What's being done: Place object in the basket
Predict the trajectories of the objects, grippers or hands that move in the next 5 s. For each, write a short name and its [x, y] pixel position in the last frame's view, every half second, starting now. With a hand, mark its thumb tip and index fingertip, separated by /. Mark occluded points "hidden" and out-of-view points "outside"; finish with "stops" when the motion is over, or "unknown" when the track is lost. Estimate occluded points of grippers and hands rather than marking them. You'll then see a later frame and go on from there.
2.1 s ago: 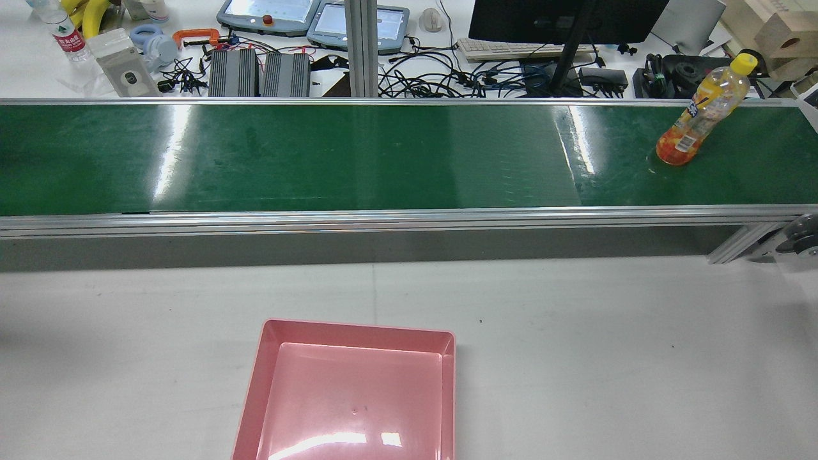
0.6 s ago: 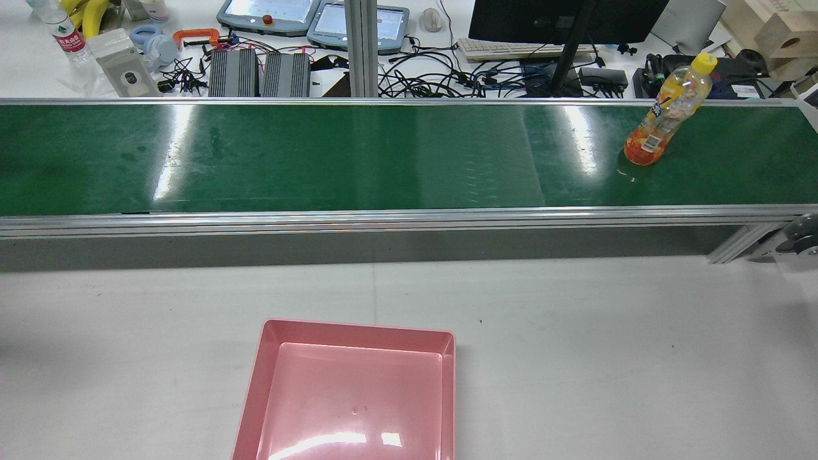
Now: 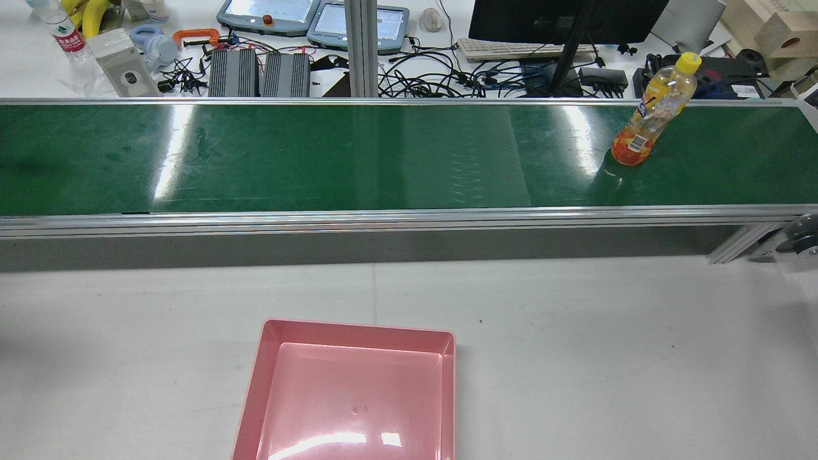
yellow-capped drink bottle: [654, 110] [643, 110] [631, 110] [618, 110] [606, 110] [593, 110] [581, 110] [568, 110] [556, 110] [544, 110] [532, 110]

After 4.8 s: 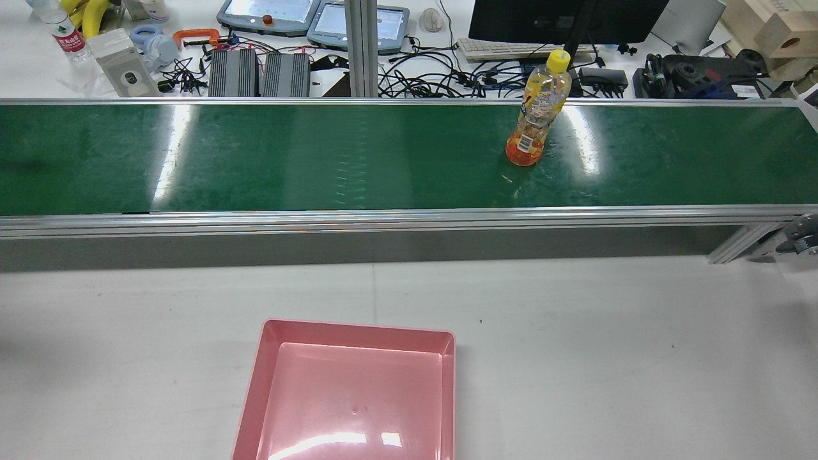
yellow-capped drink bottle: [538, 110] [525, 110] [513, 109] [501, 109] [488, 109] [475, 109] [462, 109] [449, 109] [437, 109] [424, 109] [409, 109]

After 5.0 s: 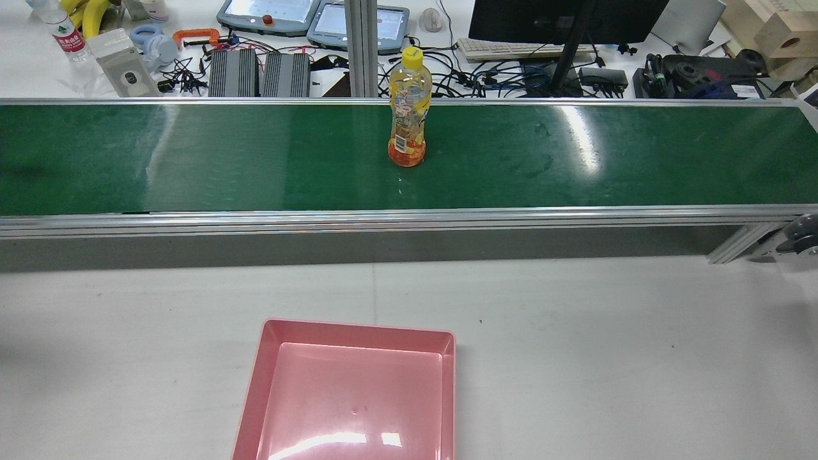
yellow-capped drink bottle: [409, 109] [397, 109] [384, 109] [370, 108] [356, 108] [342, 107] [330, 107] [316, 107] [301, 107] [288, 107] [274, 106]
five-fingered robot hand: outside outside outside outside outside [46, 78]/[46, 0] [123, 90]/[128, 0] [178, 101]/[187, 8] [200, 94]/[204, 2] [223, 107]/[223, 9] [250, 131]/[251, 35]

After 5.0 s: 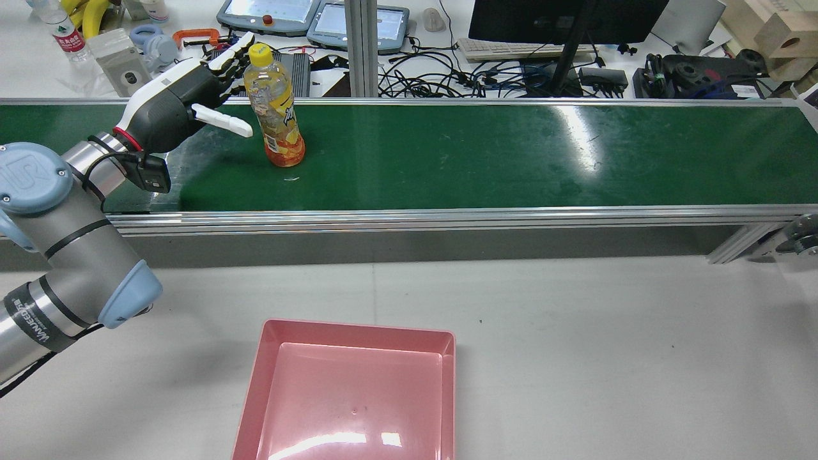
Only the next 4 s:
yellow-capped drink bottle: [274, 106] [266, 106] [258, 105] [266, 111] [300, 151] [355, 249] [386, 313] [413, 400] [425, 435]
five-fingered robot hand: [251, 132]/[252, 36] [259, 125]/[263, 66] [267, 119]/[275, 95] [284, 125]/[297, 108] [319, 170]/[339, 140] [370, 276]/[387, 228] [400, 346]/[425, 245] [398, 371]/[436, 236] [395, 372]/[435, 231]

